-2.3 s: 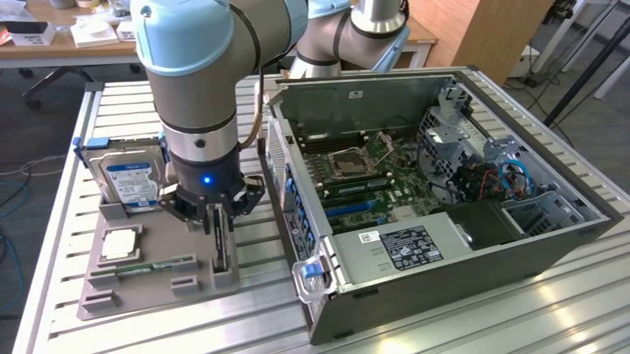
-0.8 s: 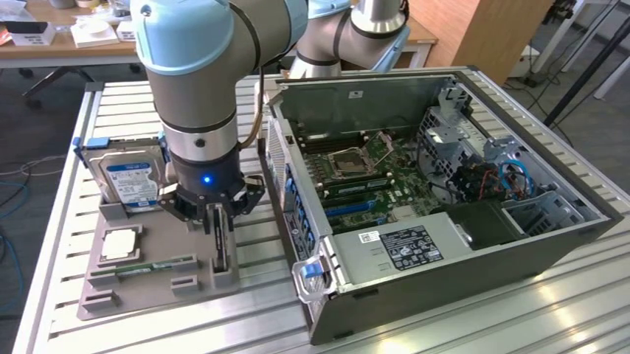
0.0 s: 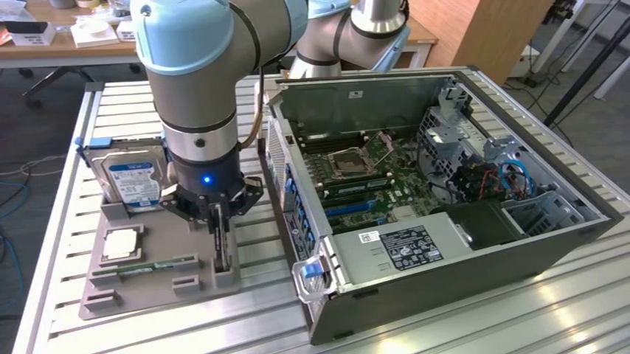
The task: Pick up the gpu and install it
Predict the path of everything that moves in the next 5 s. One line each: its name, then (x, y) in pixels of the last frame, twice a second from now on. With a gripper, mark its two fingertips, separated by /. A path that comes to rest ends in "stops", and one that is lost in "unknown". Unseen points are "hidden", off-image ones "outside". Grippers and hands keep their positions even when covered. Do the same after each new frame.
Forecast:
graphics card: (219, 231) (219, 231) (219, 231) (219, 230) (219, 227) (218, 221) (216, 212) (214, 202) (212, 191) (210, 179) (207, 167)
gripper: (235, 227)/(224, 228) (235, 227)/(224, 228) (235, 227)/(224, 228) (235, 227)/(224, 228) (234, 224)/(223, 226) (234, 218)/(222, 220) (233, 210)/(221, 211) (232, 200)/(219, 201) (231, 189)/(218, 190) (229, 178)/(216, 179) (228, 165)/(214, 166)

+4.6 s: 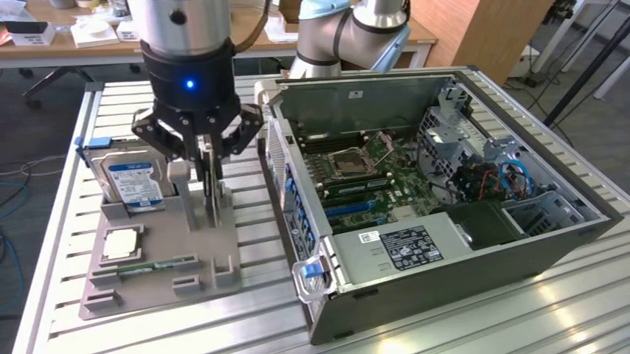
graphics card: (210, 177) (207, 164) (205, 150) (202, 136) (201, 128) (203, 127) (214, 126) (230, 124) (251, 122) (272, 120) (291, 118)
gripper: (229, 175)/(216, 176) (228, 163)/(214, 164) (226, 149)/(212, 150) (225, 134)/(210, 135) (224, 125)/(208, 126) (225, 125)/(209, 126) (233, 124)/(218, 124) (250, 122)/(235, 122) (269, 120)/(254, 120) (288, 118)/(274, 119) (306, 116)/(293, 117)

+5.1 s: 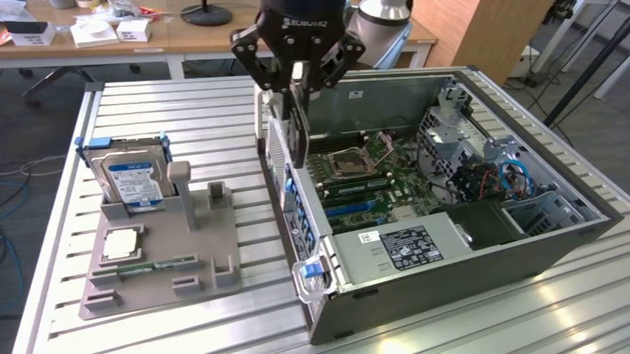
graphics card: (295, 118) (314, 116) (332, 114) (348, 113) (365, 111) (381, 110) (393, 108) (400, 106) (407, 105) stops
gripper: (310, 116)/(296, 116) (328, 114)/(315, 115) (345, 113)/(332, 113) (361, 111)/(349, 111) (377, 109)/(365, 110) (392, 108)/(380, 108) (404, 107)/(393, 107) (412, 106)/(401, 106) (420, 105)/(409, 106) (427, 105)/(416, 105) (429, 105)/(418, 105)

